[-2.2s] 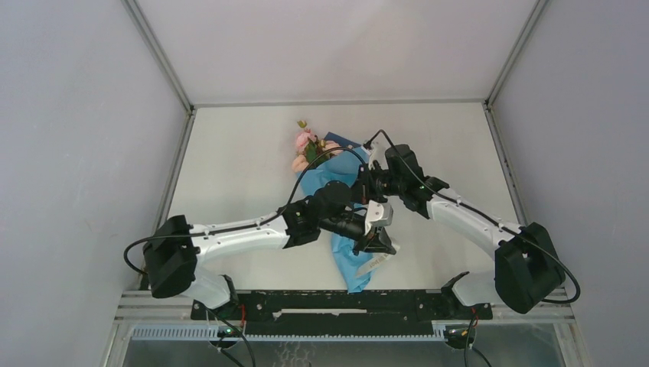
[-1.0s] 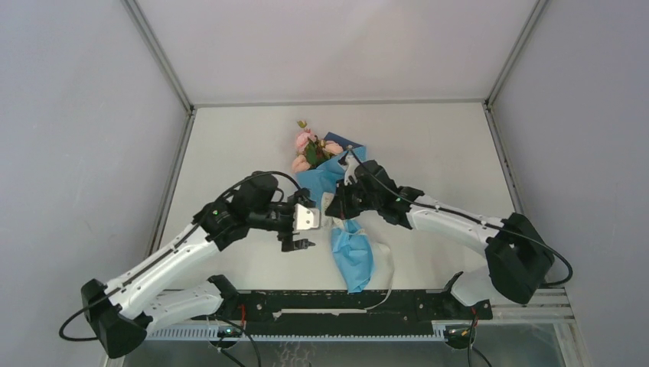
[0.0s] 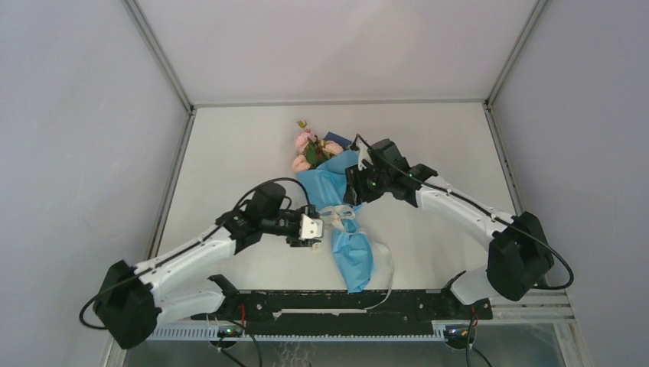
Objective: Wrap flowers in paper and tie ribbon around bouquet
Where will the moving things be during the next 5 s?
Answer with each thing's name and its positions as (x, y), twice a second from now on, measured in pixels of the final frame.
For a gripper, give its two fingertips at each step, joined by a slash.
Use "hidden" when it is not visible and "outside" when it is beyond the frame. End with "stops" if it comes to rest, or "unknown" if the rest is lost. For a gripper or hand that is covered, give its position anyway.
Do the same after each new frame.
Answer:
cream ribbon: (358, 235) (362, 241) (363, 240) (362, 239) (358, 235) (353, 229) (349, 223) (349, 223) (347, 221) stops
robot's left gripper: (322, 222)/(321, 240) (340, 220)/(336, 236) (345, 224)/(343, 232) (353, 217)/(351, 229) (354, 224)/(354, 224) (343, 212)/(343, 212) stops
robot's right gripper: (344, 201)/(355, 196) (345, 211)/(353, 208) (348, 209)/(348, 209) (349, 210)/(349, 210) (352, 209)/(352, 209) (350, 207)/(359, 204) (362, 198)/(364, 198) (351, 204)/(352, 204) (347, 208)/(349, 207) (349, 206)/(352, 206) (353, 200)/(359, 198)

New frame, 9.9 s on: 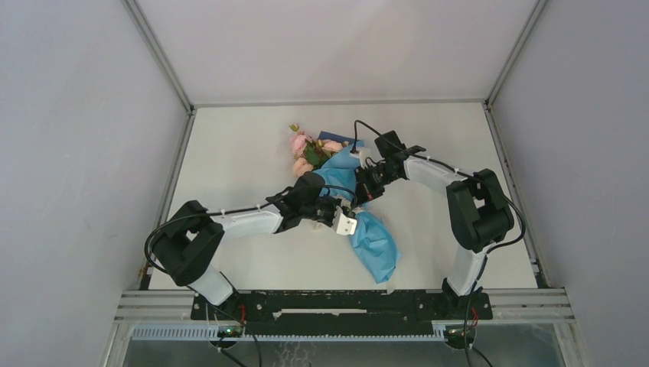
robot's right gripper: (353, 205)/(353, 205) (353, 204)/(353, 204) (353, 203)/(353, 203) (356, 194)/(356, 194) (354, 192)/(354, 192) (346, 186)/(346, 186) (348, 201)/(350, 200) (343, 209)/(347, 206) (346, 211)/(351, 207) (345, 213)/(349, 209) (349, 208)/(349, 208)

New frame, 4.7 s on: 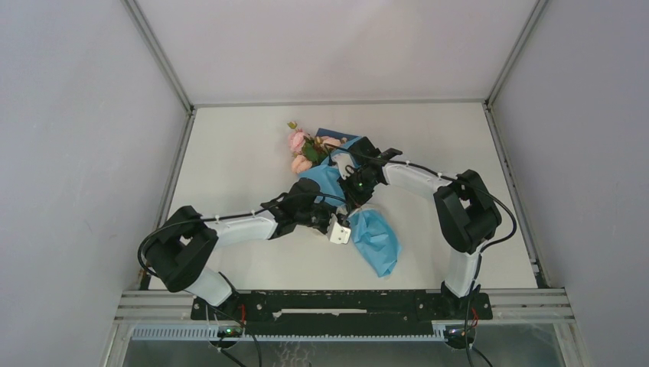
cream ribbon: (346, 217) (345, 214) (345, 211) (349, 206) (350, 205) (350, 203) (350, 203) (346, 207) (344, 209) (342, 210) (335, 214)
robot's left gripper: (346, 218)/(346, 218) (346, 217)/(346, 217) (346, 216)/(345, 218) (323, 218)/(317, 238) (324, 229)/(314, 247) (318, 237)/(318, 237) (287, 212)/(287, 212) (274, 221)/(274, 221) (270, 214)/(270, 214) (267, 214)/(267, 214) (261, 213)/(261, 213)
robot's right gripper: (348, 210)/(348, 210) (348, 199)/(348, 199) (359, 187)/(359, 187) (365, 184)/(365, 184) (365, 183)/(365, 183) (380, 187)/(380, 187) (395, 195)/(395, 195) (399, 199)/(399, 199) (402, 207)/(402, 207) (404, 208)/(404, 208) (398, 219)/(398, 219)

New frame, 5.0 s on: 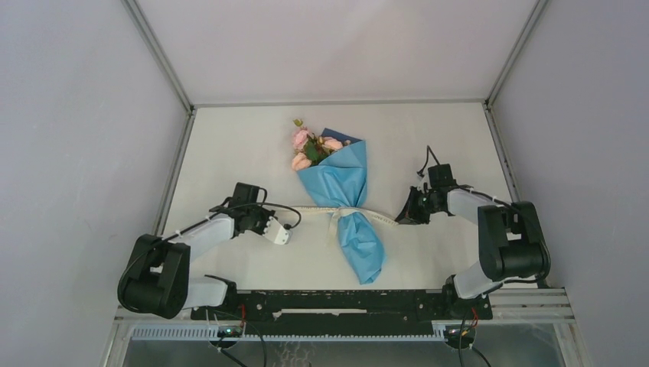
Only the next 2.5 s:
cream ribbon: (335, 214) (327, 221) (328, 225) (328, 227) (323, 227) (319, 227)
robot's left gripper: (260, 213)/(260, 213) (249, 212)/(249, 212) (250, 214)/(250, 214) (259, 222)/(256, 228) (264, 221)/(262, 248) (215, 199)/(244, 199)
robot's right gripper: (397, 221)/(397, 221) (378, 245)/(378, 245) (389, 239)/(389, 239) (389, 233)/(393, 234) (410, 206)/(430, 215) (428, 200)/(450, 208)

